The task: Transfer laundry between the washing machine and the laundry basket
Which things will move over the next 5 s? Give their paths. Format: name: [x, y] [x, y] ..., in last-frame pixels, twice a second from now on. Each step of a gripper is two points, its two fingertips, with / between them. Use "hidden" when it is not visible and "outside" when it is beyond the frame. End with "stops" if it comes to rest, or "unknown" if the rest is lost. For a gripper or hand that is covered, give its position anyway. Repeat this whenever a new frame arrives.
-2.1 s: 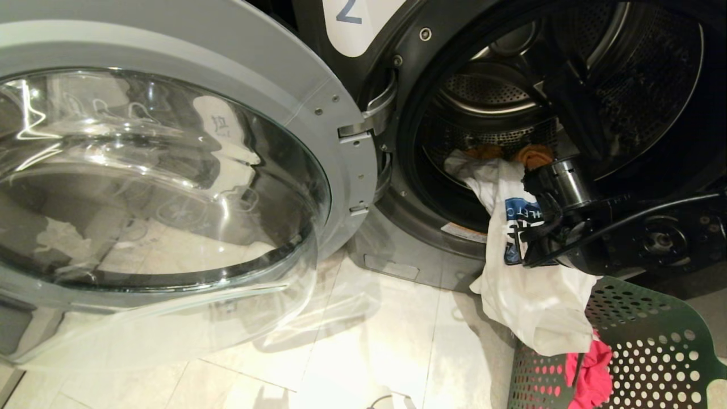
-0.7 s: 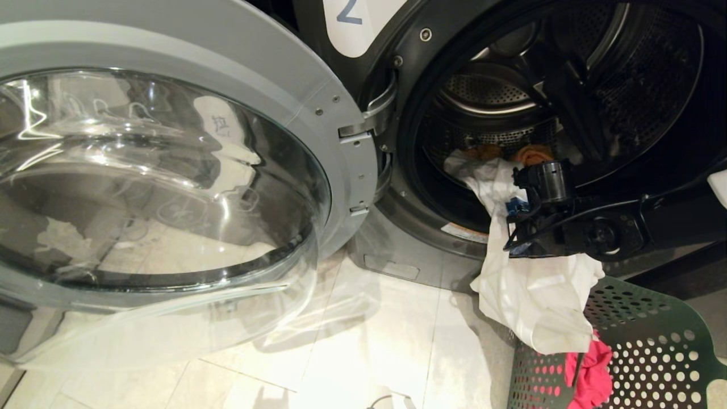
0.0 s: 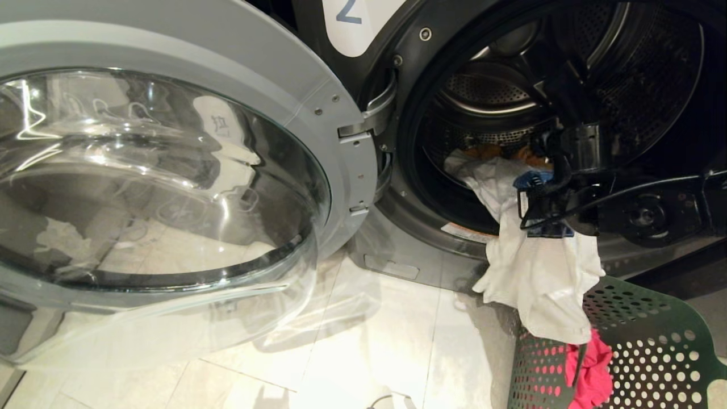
white T-shirt with blue print: [534, 248] [547, 229] [595, 272] [646, 321] [647, 361] [635, 367] [623, 355] [610, 357] [602, 366] stops
robot's right gripper: [545, 191]/[548, 191] [608, 168]/[612, 167] outside outside outside outside outside [705, 326]/outside [652, 307]/outside [554, 261]/[624, 263] [490, 201]/[551, 203]

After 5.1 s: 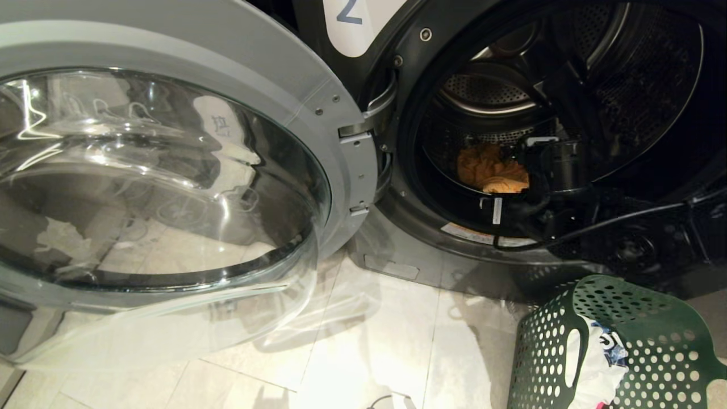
orange shirt: [508, 170] [508, 170] [508, 170] [508, 170] [505, 169] [506, 170] [517, 180] [527, 190] [545, 207] [614, 271] [657, 335]
robot's right gripper: [487, 196]/[547, 198] [498, 176]/[556, 178] [505, 160]/[561, 163] [506, 172]/[560, 176] [502, 181]/[552, 187] [521, 184]/[537, 186] [532, 175]/[535, 175] [534, 177]/[538, 177] [610, 224]/[614, 224] outside outside

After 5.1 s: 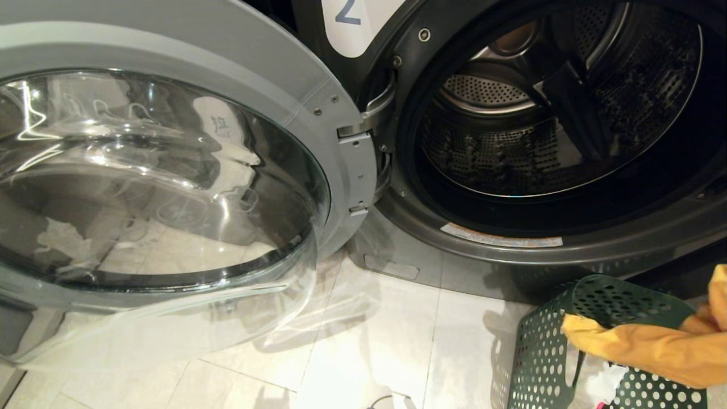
orange shirt: [662, 343] [657, 352] [654, 357] [650, 362] [645, 366] [623, 367] [608, 368] stops

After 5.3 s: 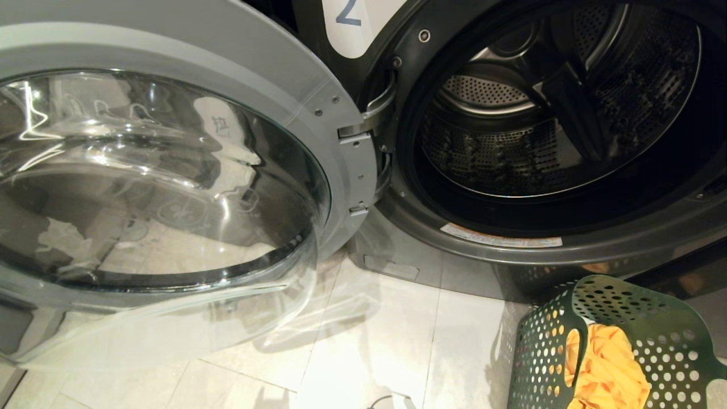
white T-shirt with blue print: [602, 366] [602, 366] [602, 366] [593, 370] [583, 375] [573, 380] [565, 385] [557, 389] [534, 383] [512, 378] [501, 365]
orange shirt: [608, 368] [608, 368] [608, 368] [601, 373] [594, 379] [586, 385] [579, 391] [571, 393] [550, 387] [530, 381] [517, 366]
round washing machine door: [165, 177] [165, 177] [165, 177] [172, 184] [181, 191] [195, 205] [214, 223] [217, 235] [185, 248] [152, 262] [156, 240]

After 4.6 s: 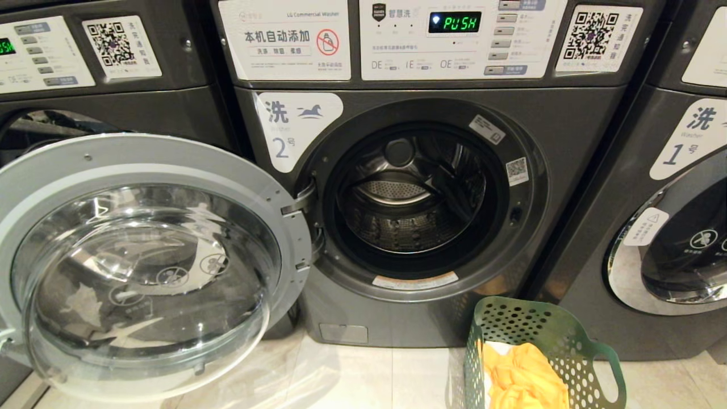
white T-shirt with blue print: [508, 377] [499, 362] [494, 350] [491, 342] stops
orange shirt: [526, 379] [515, 362] [511, 349] [508, 341] stops
round washing machine door: [145, 265] [159, 234] [169, 221] [175, 214] [175, 214] [174, 213] [174, 212] [174, 212] [174, 212] [169, 222] [199, 244]
robot's left gripper: outside outside outside outside outside outside [20, 36]/[52, 31] [66, 92]/[90, 86] [78, 112]/[102, 107] [85, 130]/[108, 123] [88, 135]/[113, 122]

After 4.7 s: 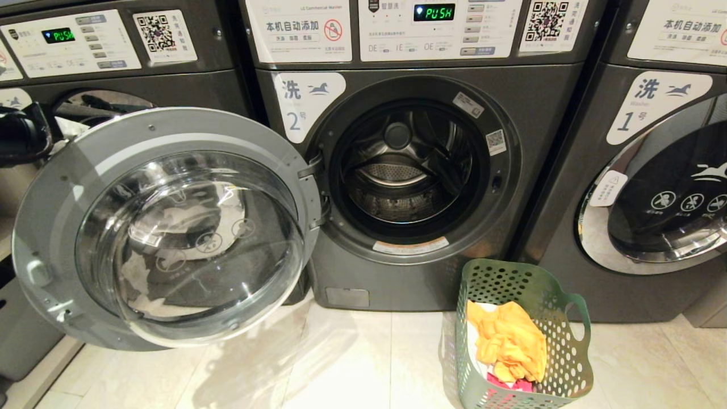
round washing machine door: [166, 228] [229, 257] [287, 245] [343, 213] [399, 180] [413, 172] stops
robot's left gripper: [84, 138]/[108, 128] [119, 151]/[144, 135] [140, 89]/[170, 77] [183, 116]/[212, 107] [189, 131]/[218, 117] [193, 112]/[221, 96] [104, 105]/[140, 86] outside outside stops
robot's right gripper: outside outside outside outside outside [699, 278]/[701, 278] [550, 210]/[551, 210] [536, 201]/[538, 201] [522, 188]/[524, 189] [515, 177]/[516, 177] [507, 171]/[509, 171]

